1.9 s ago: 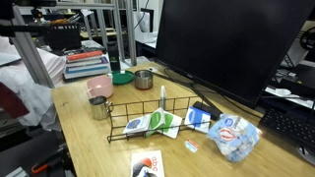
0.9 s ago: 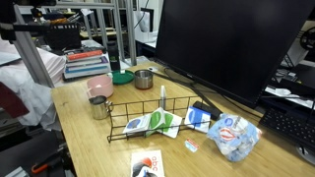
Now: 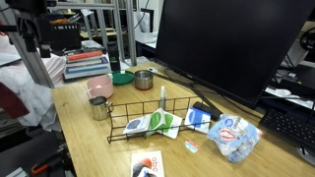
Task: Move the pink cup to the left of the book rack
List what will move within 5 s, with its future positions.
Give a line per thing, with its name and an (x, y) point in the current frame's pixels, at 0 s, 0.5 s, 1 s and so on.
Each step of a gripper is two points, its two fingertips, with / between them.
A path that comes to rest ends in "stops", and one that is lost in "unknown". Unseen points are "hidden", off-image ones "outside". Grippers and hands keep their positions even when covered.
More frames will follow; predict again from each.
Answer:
gripper: (48, 57)/(34, 52) (60, 57)/(44, 52) (77, 72)/(59, 68) (79, 77)/(61, 72) (79, 79)/(61, 73) (87, 83)/(70, 78) (92, 89)/(76, 84) (94, 94)/(78, 90) (97, 96)/(80, 92) (94, 97)/(86, 95) (92, 97)/(90, 96)

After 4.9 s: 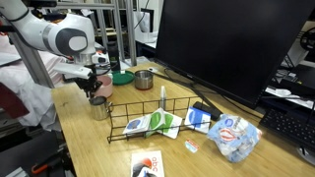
pink cup: (99, 87) (108, 80) (117, 73) (125, 70) (131, 74) (136, 75) (140, 82) (144, 88) (147, 93) (148, 95) (149, 98)
small white book with red picture: (163, 98) (163, 98) (163, 98) (163, 98) (163, 98) (163, 98) (163, 98) (163, 98) (165, 99) (169, 101) (174, 103)
gripper: (92, 97)/(89, 96) (97, 93)/(94, 92) (103, 79)/(101, 78) (112, 80)/(110, 79) (116, 82)/(115, 80) (118, 82)/(118, 80) (118, 82)/(117, 80) (123, 90)/(122, 88) (131, 100)/(130, 98) (133, 102)/(133, 100) (131, 104)/(131, 96)

